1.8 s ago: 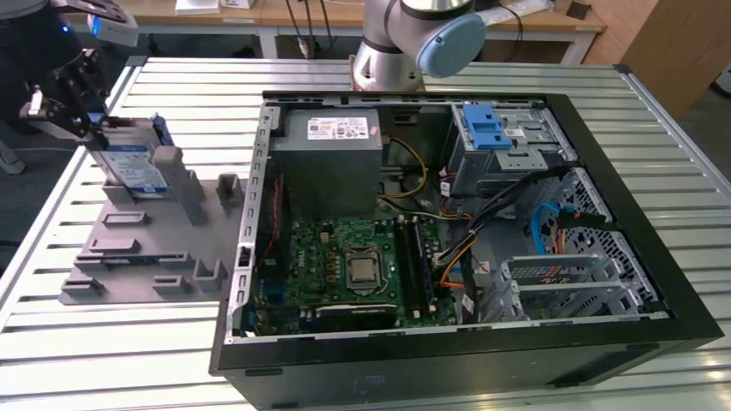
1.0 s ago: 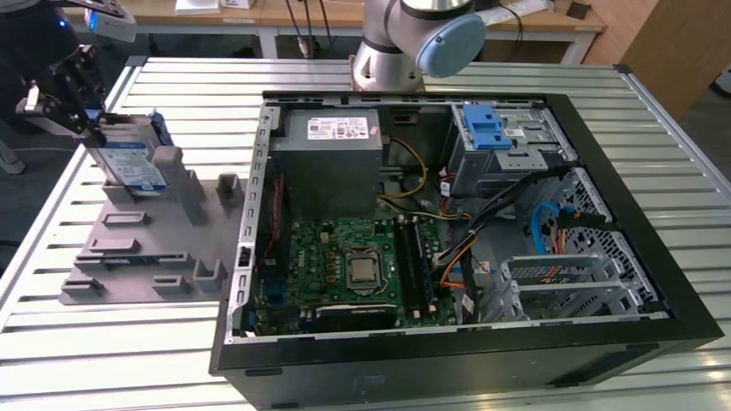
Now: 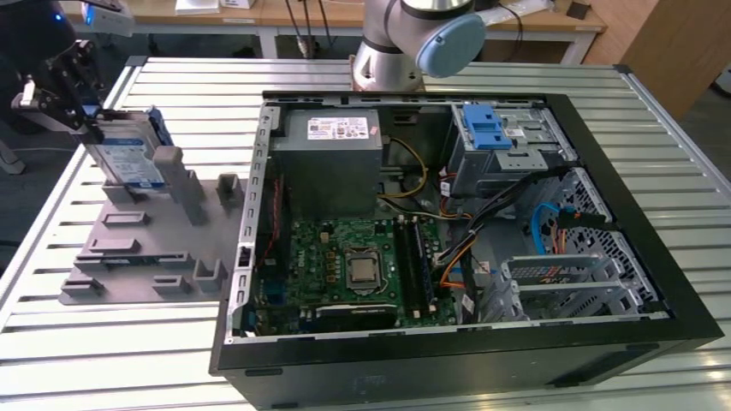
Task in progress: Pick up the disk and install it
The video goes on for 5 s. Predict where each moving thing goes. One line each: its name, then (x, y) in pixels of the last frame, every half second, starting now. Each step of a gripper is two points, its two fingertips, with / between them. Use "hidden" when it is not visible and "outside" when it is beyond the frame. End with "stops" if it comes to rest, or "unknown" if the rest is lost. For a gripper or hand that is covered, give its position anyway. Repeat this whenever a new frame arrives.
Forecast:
hard disk in blue caddy: (134, 154) (132, 151) (130, 146) (127, 141) (124, 136) (122, 133) (120, 130) (118, 128) (116, 124) (114, 119) (112, 115)
gripper: (107, 133)/(99, 147) (104, 129)/(96, 143) (101, 125)/(93, 139) (98, 120)/(89, 134) (95, 115)/(86, 129) (92, 111)/(83, 125) (91, 108)/(81, 122) (89, 106)/(80, 120) (86, 101)/(76, 115) (84, 98)/(74, 111) (82, 95)/(72, 109)

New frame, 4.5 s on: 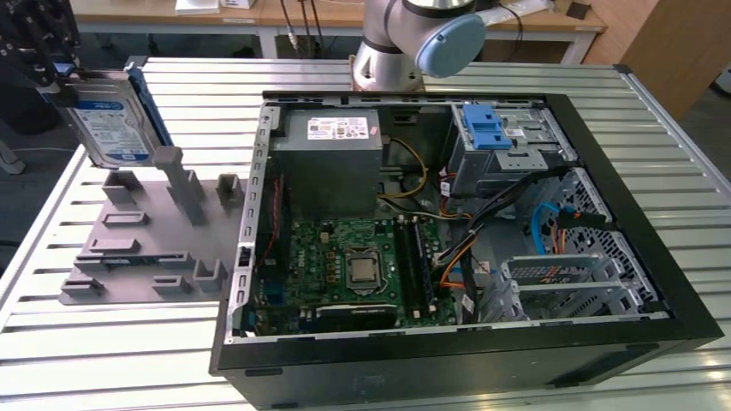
hard disk in blue caddy: (114, 119) (112, 115) (109, 111) (107, 107) (104, 104) (102, 98) (99, 92) (96, 86) (93, 79) (87, 68) (82, 57)
gripper: (84, 98)/(74, 111) (82, 95)/(72, 109) (80, 92)/(70, 106) (76, 85)/(65, 99) (73, 80)/(62, 94) (72, 77)/(61, 91) (67, 69)/(56, 83) (62, 61)/(51, 75) (57, 53)/(45, 67) (50, 43)/(38, 56) (42, 29)/(28, 42)

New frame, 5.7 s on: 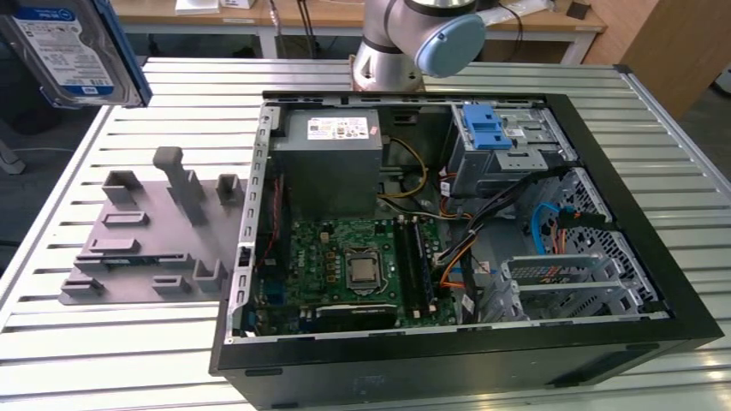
hard disk in blue caddy: (70, 38) (65, 34) (60, 31) (55, 27) (51, 27) (48, 33) (49, 36) (53, 39) (60, 41) (67, 44) (74, 46)
gripper: (29, 10)/(15, 23) outside/(4, 7) outside outside outside outside outside (3, 4)/outside (12, 6)/outside (19, 8)/(2, 23) (25, 11)/(9, 26)

